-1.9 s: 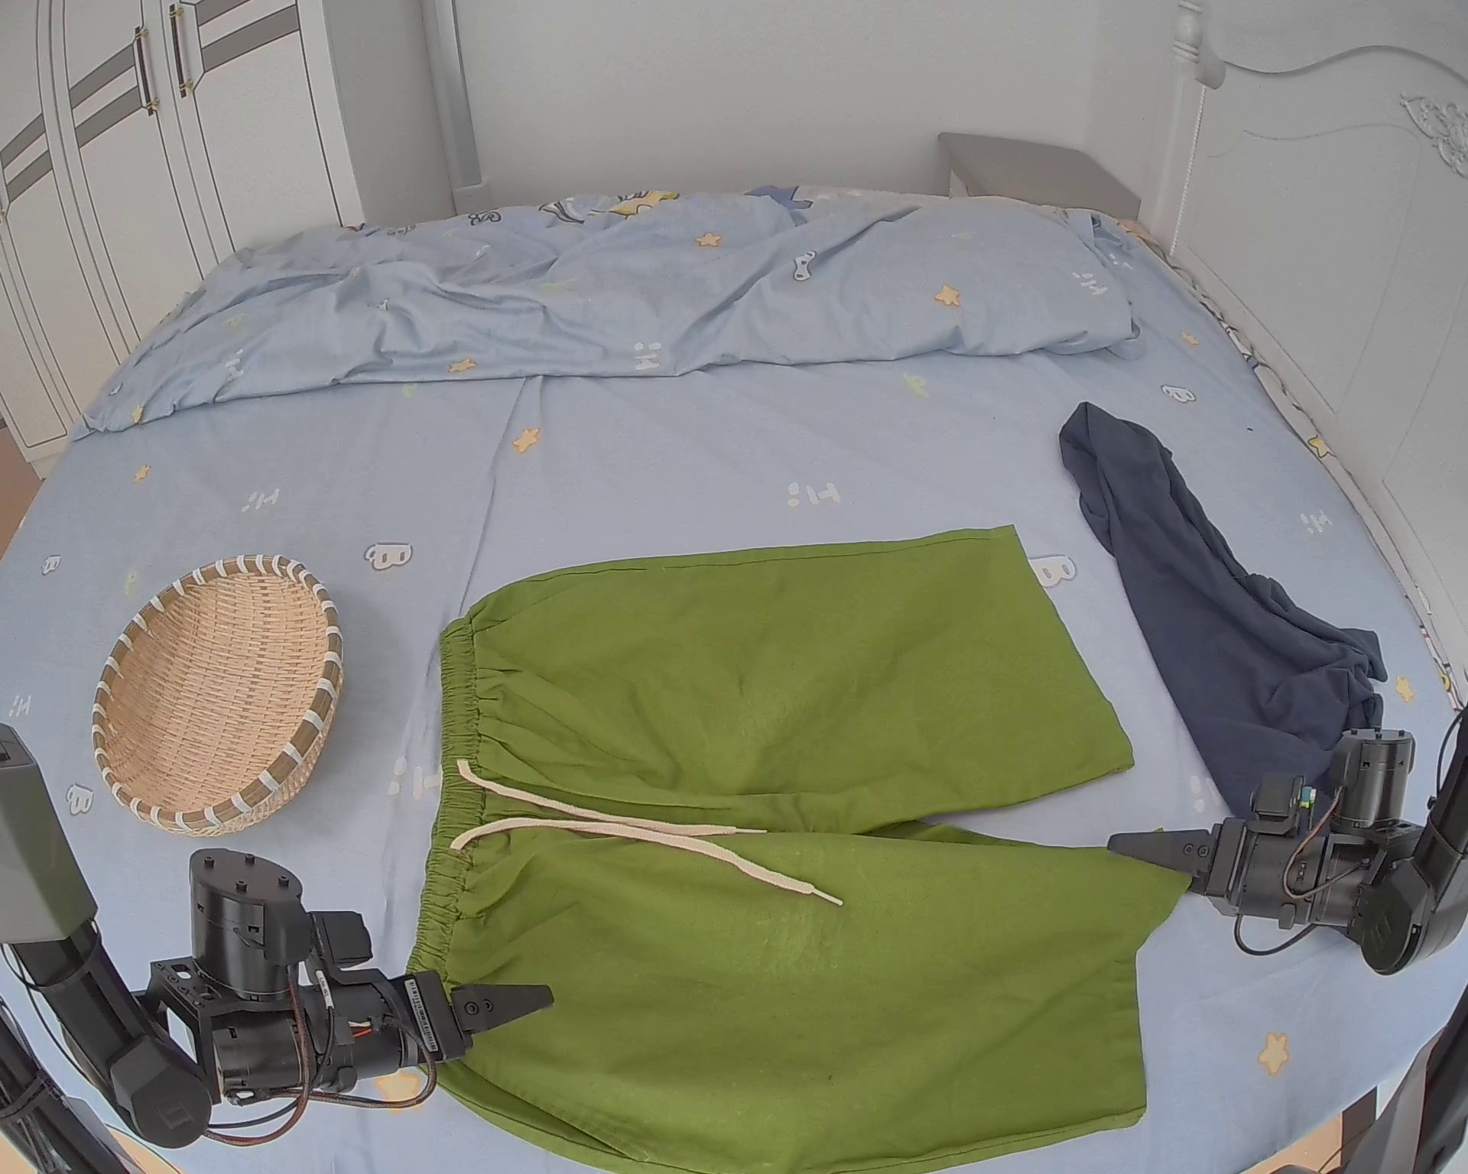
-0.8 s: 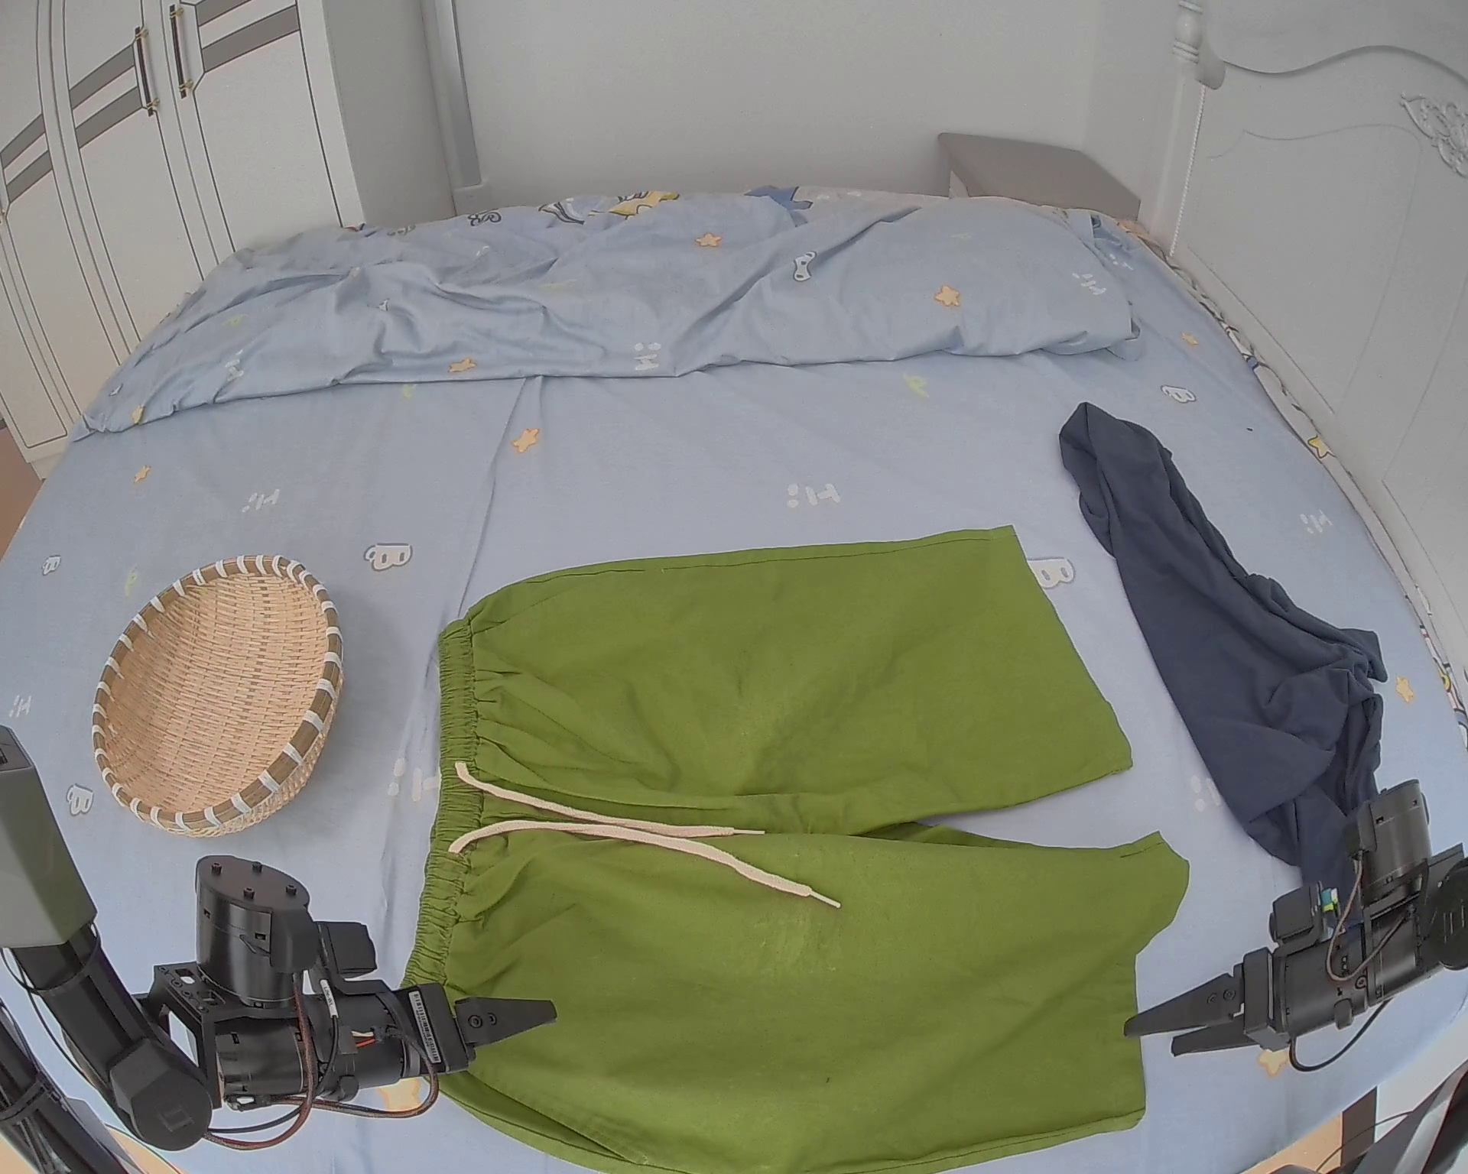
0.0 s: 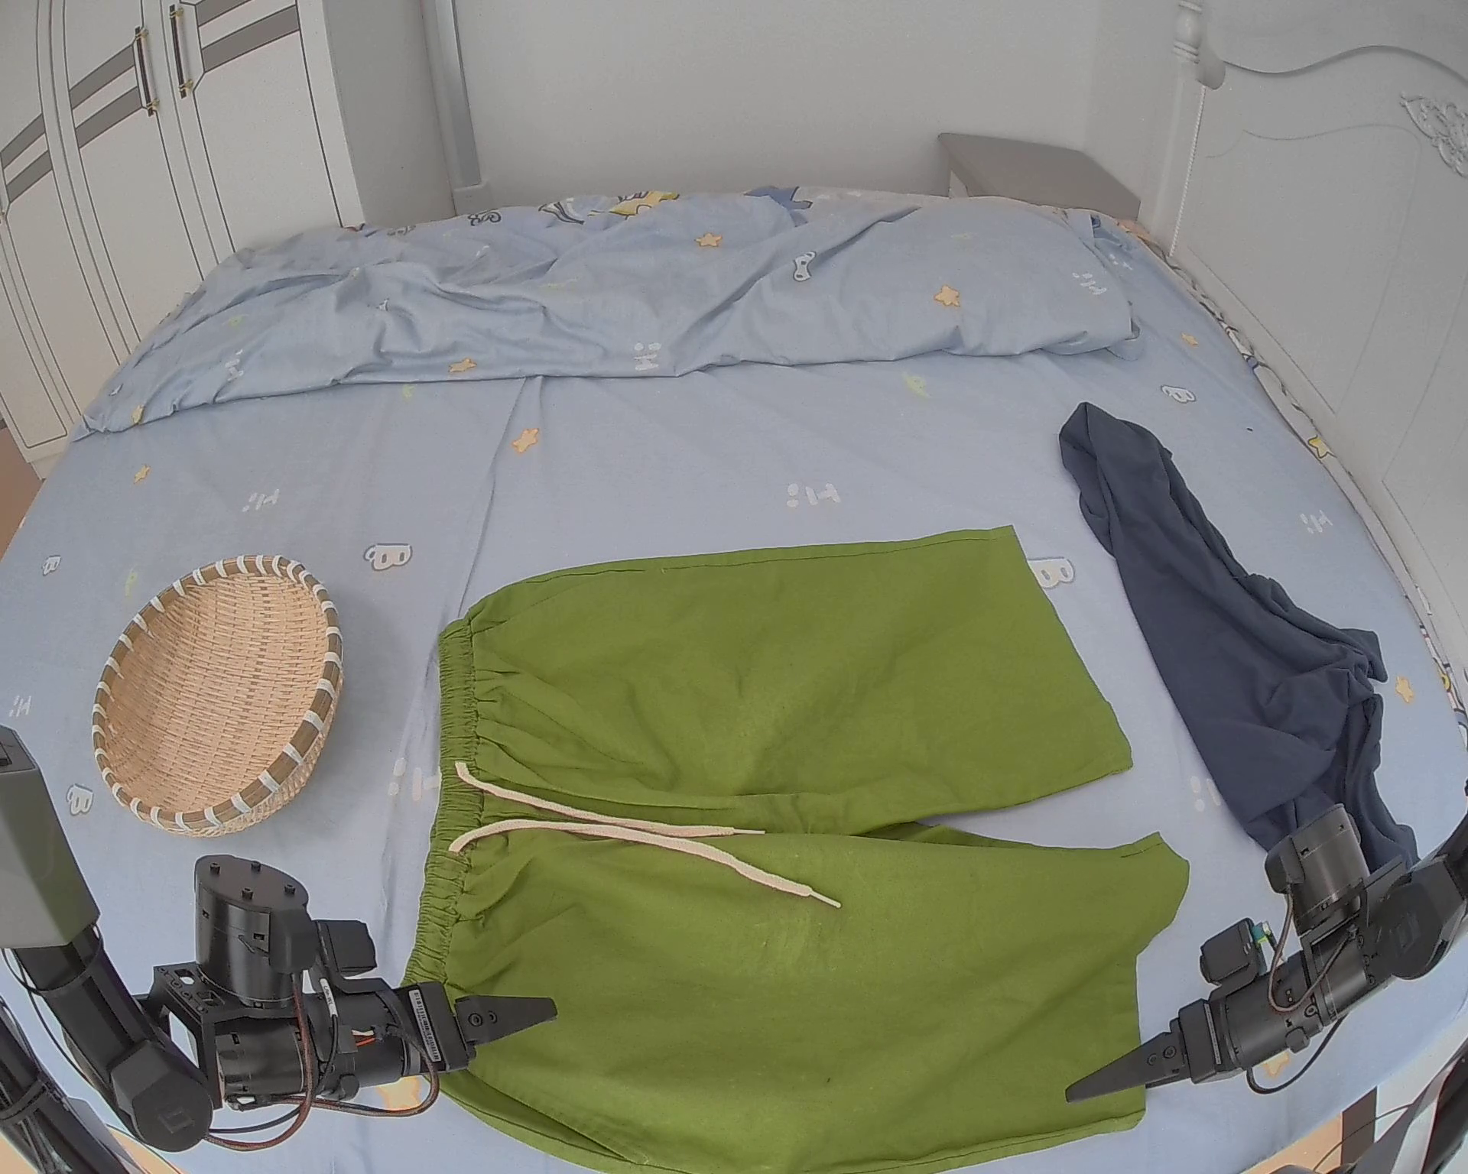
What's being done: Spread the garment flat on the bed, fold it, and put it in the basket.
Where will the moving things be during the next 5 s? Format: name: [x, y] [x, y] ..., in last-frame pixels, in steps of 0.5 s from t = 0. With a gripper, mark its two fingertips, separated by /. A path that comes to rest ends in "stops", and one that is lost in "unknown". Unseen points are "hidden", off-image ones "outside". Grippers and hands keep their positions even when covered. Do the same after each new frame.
robot's right gripper: [1064, 1095]/[1116, 1088] [1104, 1116]/[1108, 1116] [1134, 1147]/[1138, 1147] [1104, 1150]/[1166, 1139] [1147, 917]/[1200, 924] [1104, 796]/[1159, 811] [1087, 843]/[1144, 857] [1100, 839]/[1155, 855] [1088, 863]/[1143, 877] [1112, 856]/[1117, 857] [1131, 821]/[1136, 823]

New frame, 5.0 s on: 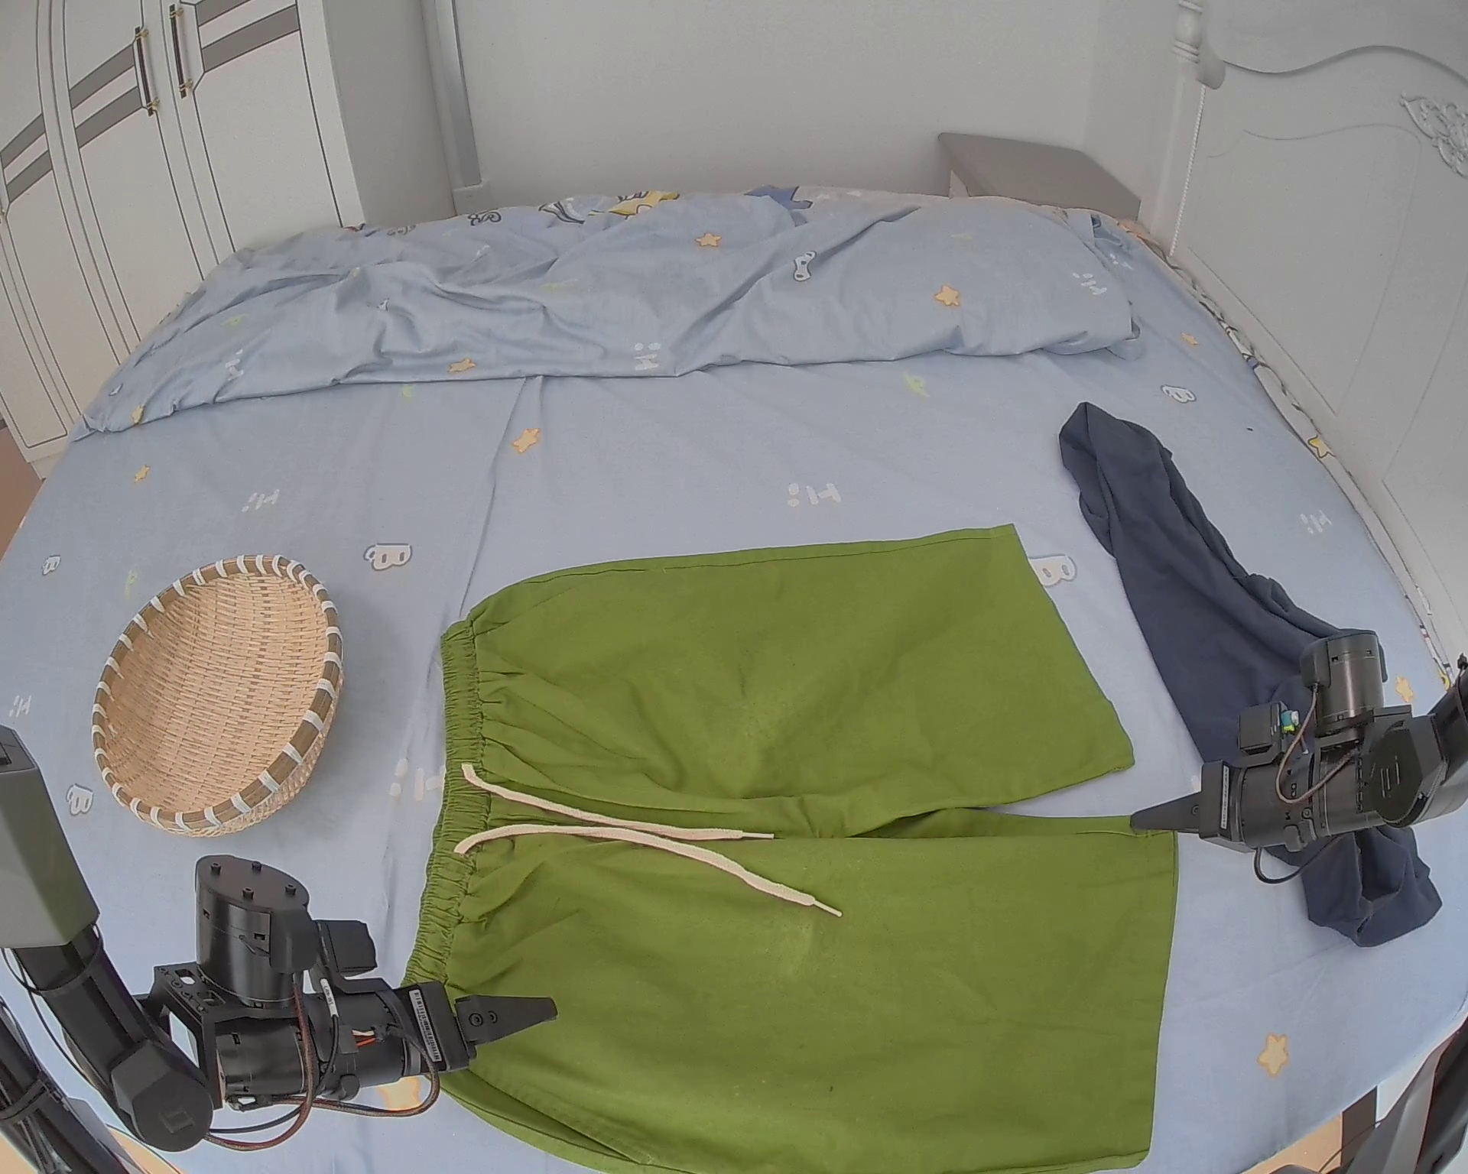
robot's left gripper: [454, 1018]/[541, 1001] [454, 1020]/[542, 1003] [447, 1002]/[531, 981] [385, 1020]/[455, 996] [354, 1022]/[414, 992] [382, 1027]/[447, 1002] [413, 1017]/[419, 1014] stops
robot's right gripper: [1131, 821]/[1136, 823] [1125, 814]/[1149, 821] [1123, 795]/[1173, 811] [1151, 855]/[1198, 871] [1131, 983]/[1175, 981] [1125, 1005]/[1169, 998] [1123, 1016]/[1167, 1009] [1097, 1128]/[1146, 1106] [1079, 1161]/[1134, 1132] [1072, 1171]/[1126, 1138] [1101, 1156]/[1105, 1153]

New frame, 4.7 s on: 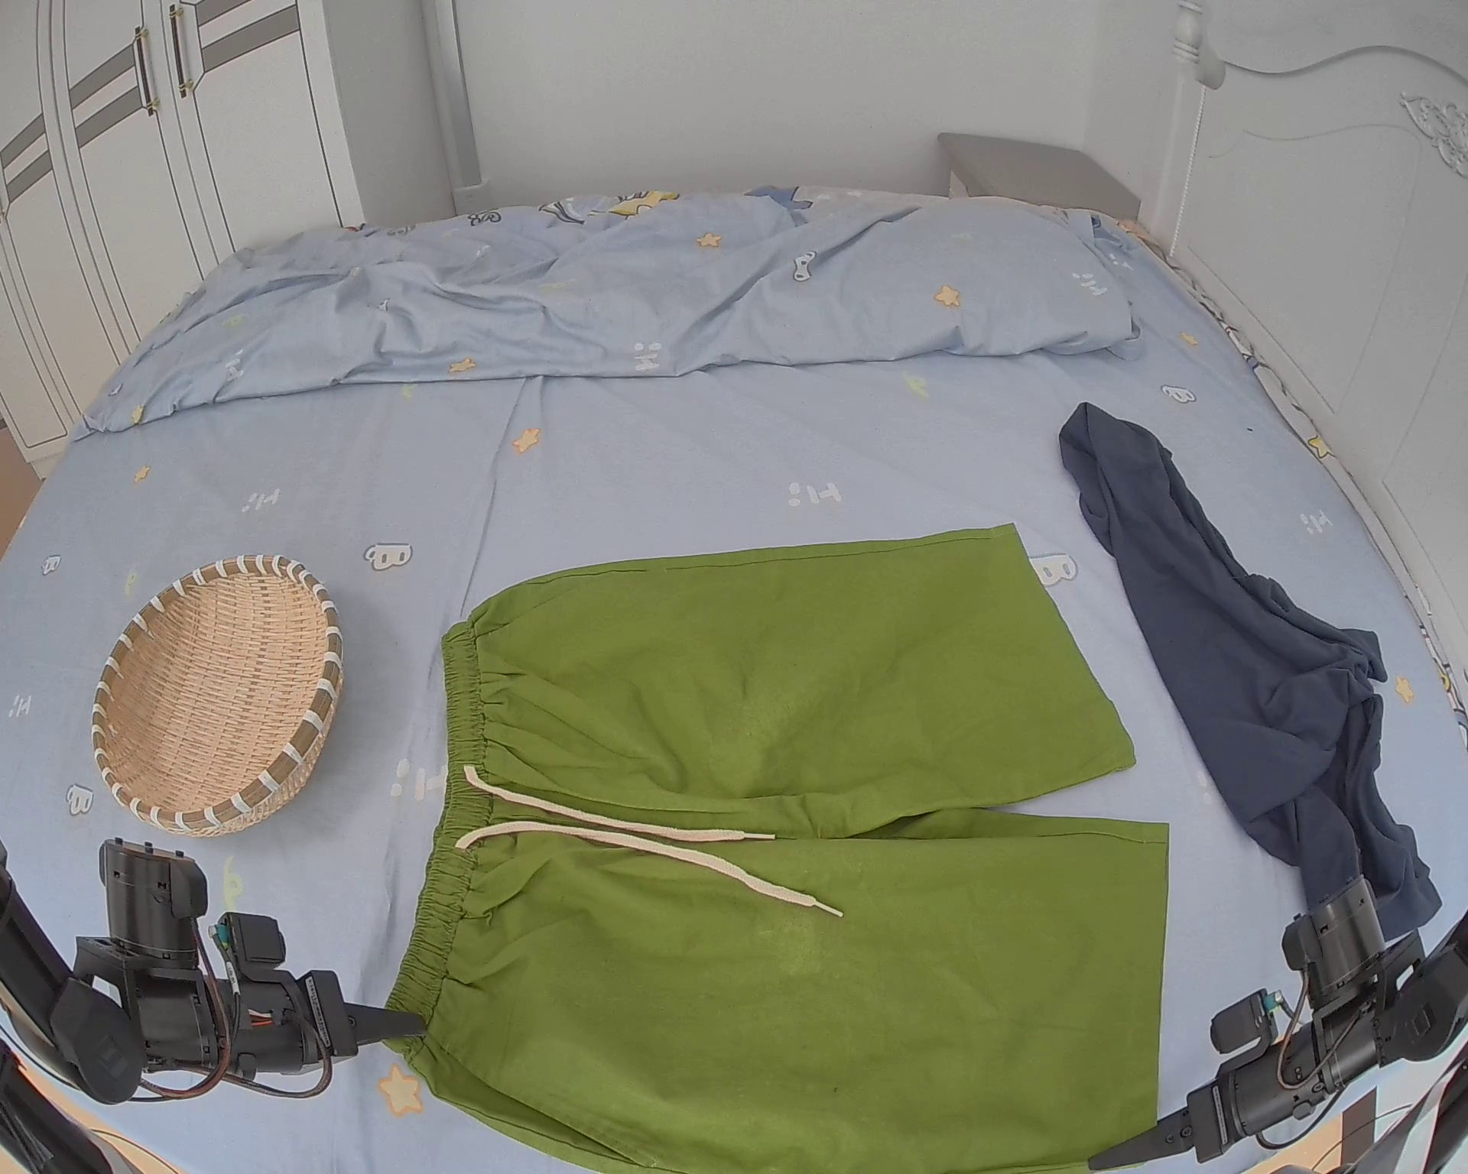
green shorts: [789, 858] [787, 817] [786, 777] [786, 736] [796, 692] [799, 682] [803, 672] [803, 667] [801, 674] [787, 681] [782, 686]
robot's left gripper: [408, 1016]/[415, 1014] [406, 1017]/[412, 1014] [419, 956]/[425, 950] [407, 746]/[413, 736] [400, 714]/[407, 704] [397, 690]/[404, 679] [413, 667]/[420, 656] [422, 649]/[429, 639] [426, 660]/[433, 650] [416, 676]/[457, 619] [419, 663]/[482, 566]
robot's right gripper: [1083, 1165]/[1117, 1145] [1103, 1151]/[1107, 1149] [1125, 982]/[1129, 982] [1141, 682]/[1146, 684] [1106, 555]/[1111, 559] [1102, 499]/[1107, 504] [1088, 481]/[1092, 485] [1075, 482]/[1080, 486] [1067, 497]/[1072, 501] [1040, 495]/[1075, 524] [1034, 527]/[1094, 576]

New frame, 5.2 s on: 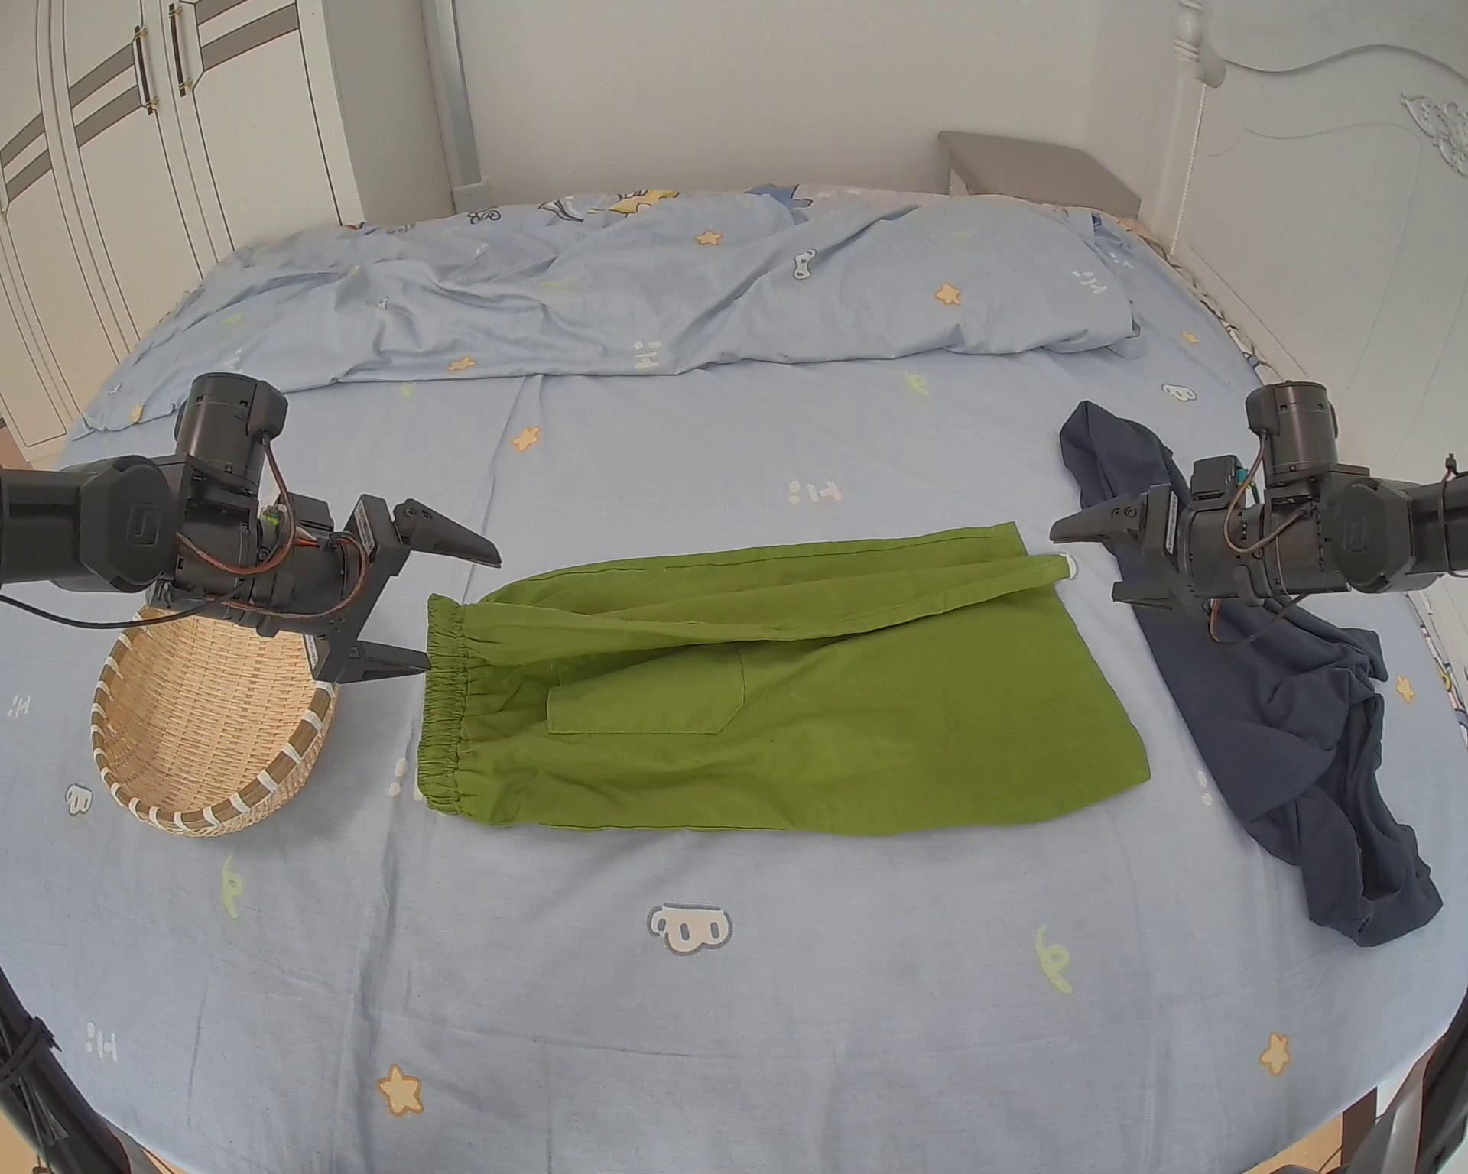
robot's left gripper: [424, 653]/[488, 552] [526, 667]/[604, 573] [529, 566]/[590, 476] [504, 559]/[555, 470] [440, 617]/[499, 519] [403, 730]/[457, 663] [426, 733]/[480, 673] [446, 739]/[505, 686] [465, 734]/[525, 683] [492, 716]/[501, 708] [483, 695]/[492, 686]
robot's right gripper: [1049, 538]/[1108, 593] [1081, 496]/[1133, 559] [1095, 474]/[1146, 539] [1102, 465]/[1153, 531] [1109, 458]/[1159, 524] [1086, 476]/[1137, 541] [1067, 492]/[1120, 554] [1066, 492]/[1119, 555] [1063, 497]/[1116, 559] [1063, 499]/[1117, 560] [1053, 607]/[1112, 640]

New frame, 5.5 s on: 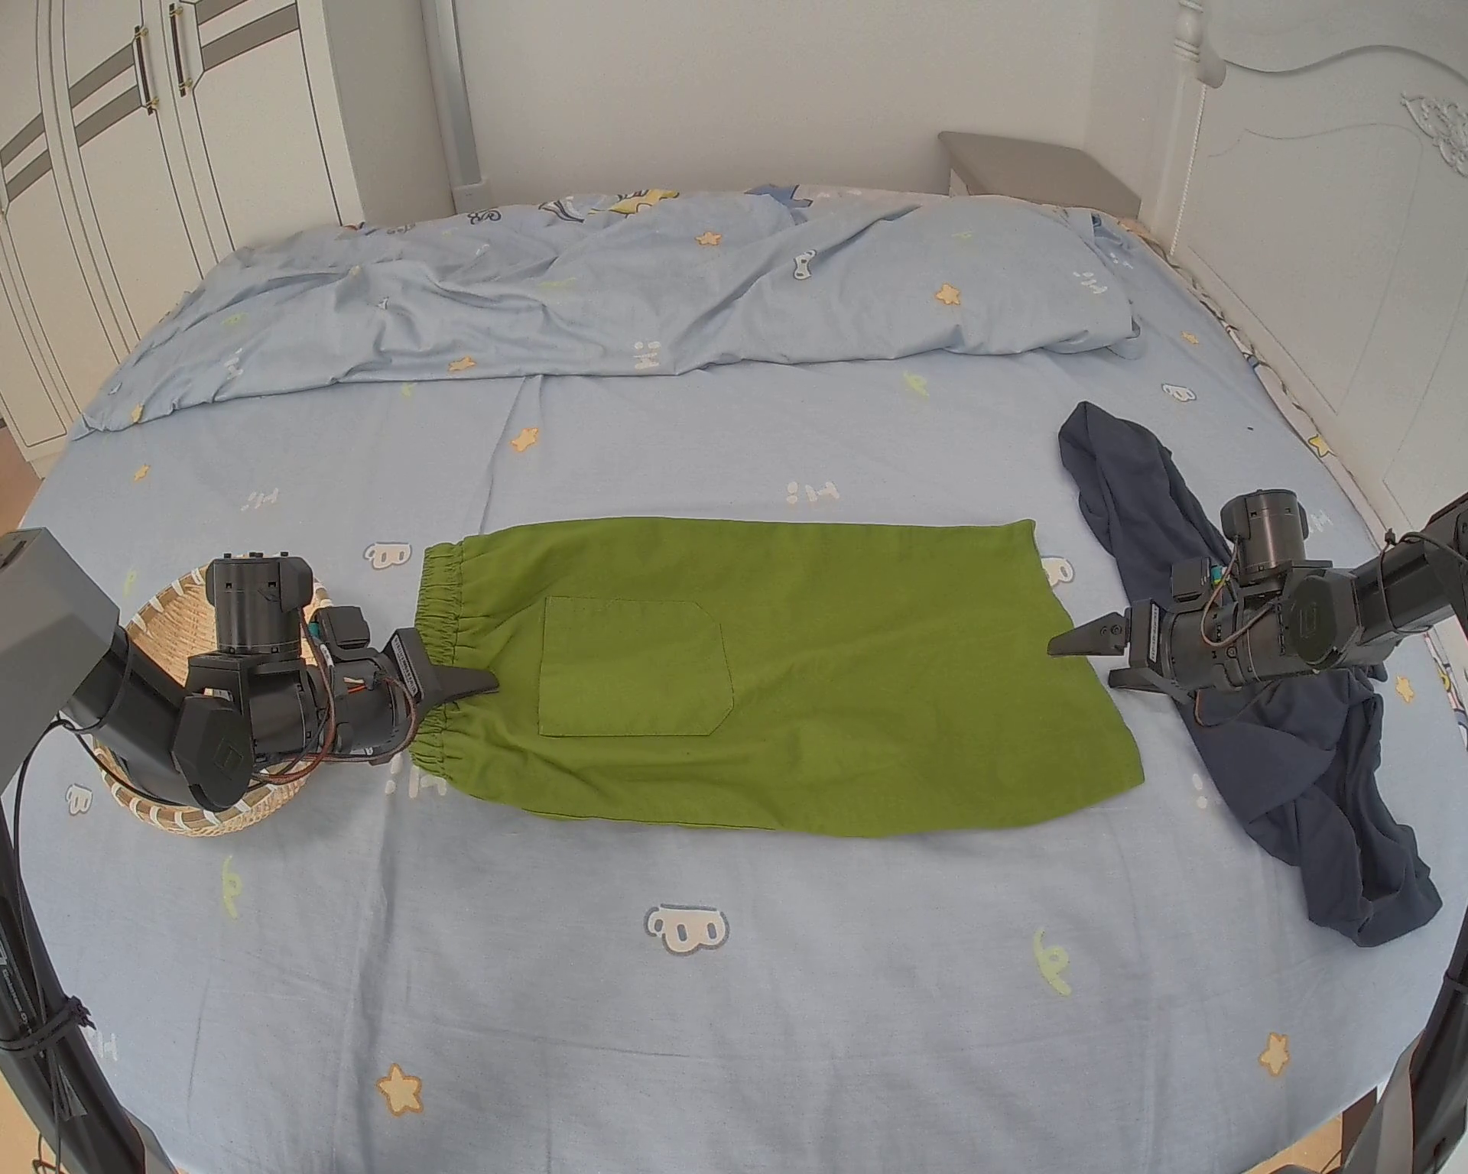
green shorts: [768, 674] [766, 676] [766, 676] [768, 682] [779, 724] [771, 818] [756, 923] [717, 981] [646, 967] [589, 947] [619, 936]
robot's left gripper: [475, 682]/[484, 673] [474, 678]/[483, 669] [474, 678]/[483, 669] [475, 684]/[484, 675] [453, 718]/[461, 708] [429, 866]/[438, 859] [402, 1006]/[412, 1002] [364, 989]/[373, 988] [277, 926]/[287, 921] [214, 855]/[225, 849] [326, 831]/[344, 827]
robot's right gripper: [1045, 653]/[1102, 684] [1012, 689]/[1062, 724] [1010, 693]/[1051, 729] [1050, 703]/[1054, 707] [1084, 684]/[1087, 689] [1119, 873]/[1122, 876] [1116, 985]/[1119, 986] [1103, 974]/[1138, 979] [1122, 814]/[1162, 831] [1095, 764]/[1144, 772] [1087, 736]/[1136, 744]

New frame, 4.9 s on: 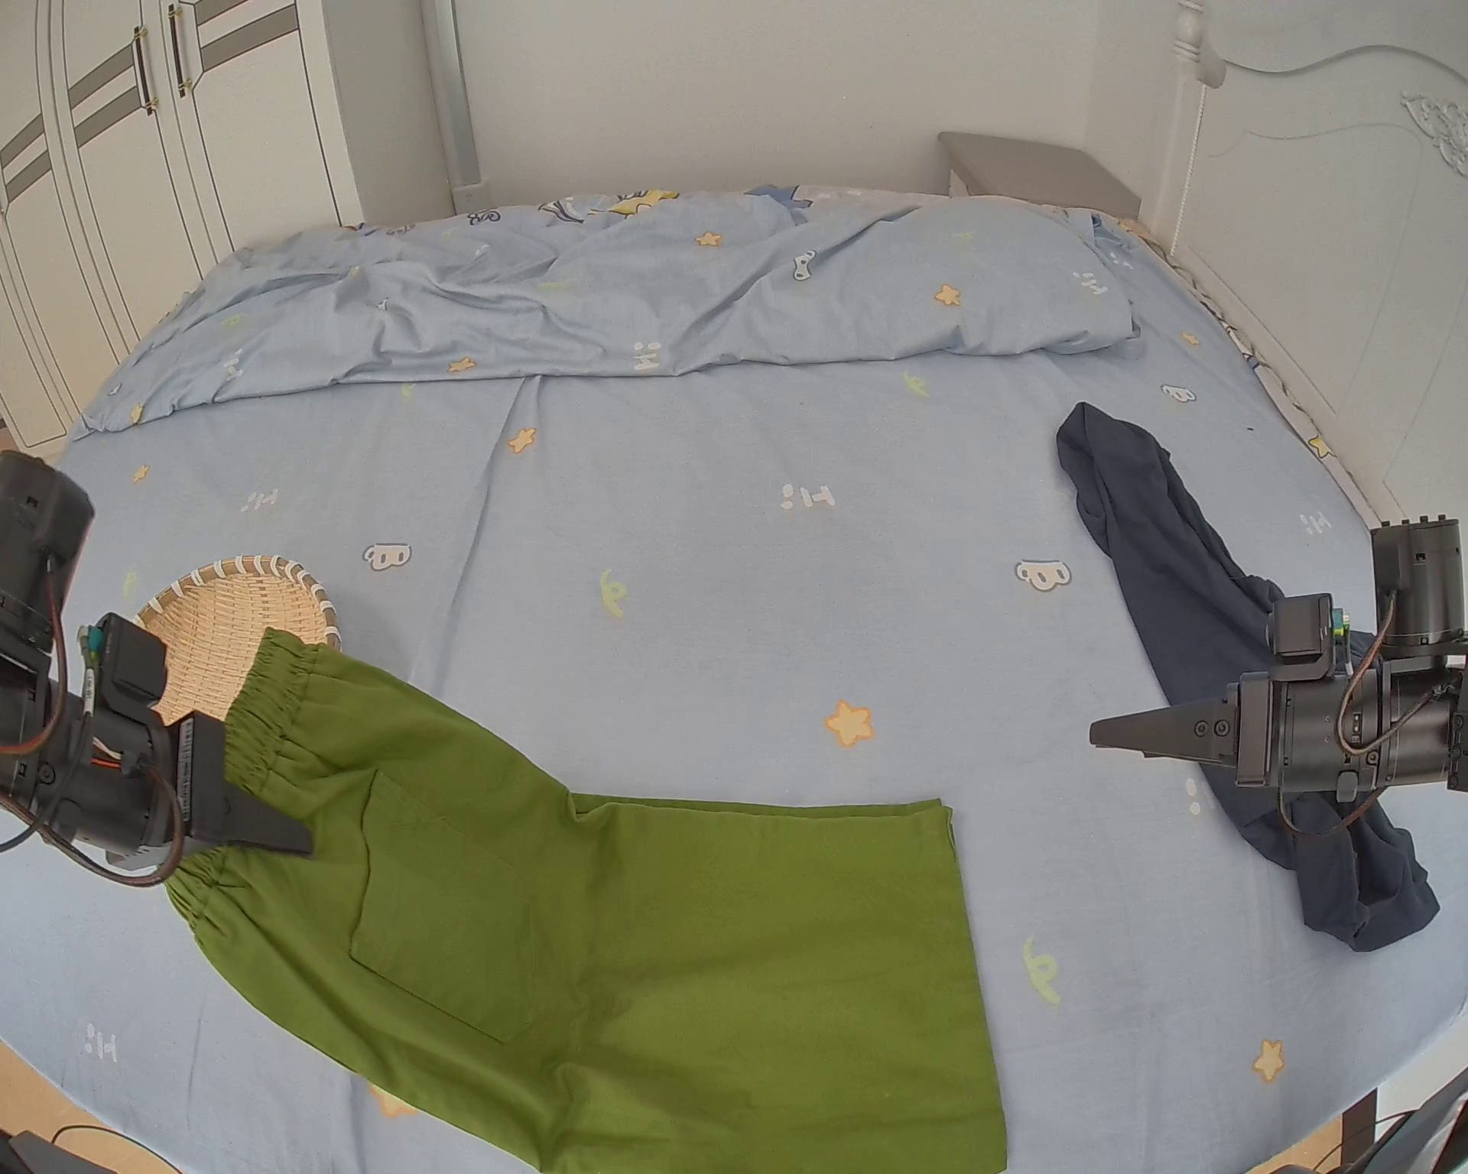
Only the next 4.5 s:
green shorts: [603, 936] [684, 939] [757, 952] [778, 970] [782, 986] stops
robot's left gripper: [286, 831]/[302, 827] [502, 859]/[527, 860] [723, 908]/[753, 911] [816, 946]/[847, 948] [852, 959]/[1024, 952] [826, 963]/[983, 940] [509, 902]/[588, 867] [551, 972]/[631, 954] [605, 1012]/[692, 1000] [644, 1006]/[720, 989]
robot's right gripper: [1087, 738]/[1136, 745] [1085, 737]/[1135, 744] [1089, 735]/[1138, 743] [1088, 736]/[1138, 744] [1088, 736]/[1138, 744] [1083, 741]/[1134, 749] [1086, 746]/[1135, 749] [1090, 755]/[1135, 750] [1076, 771]/[1124, 764] [1071, 776]/[1120, 770]

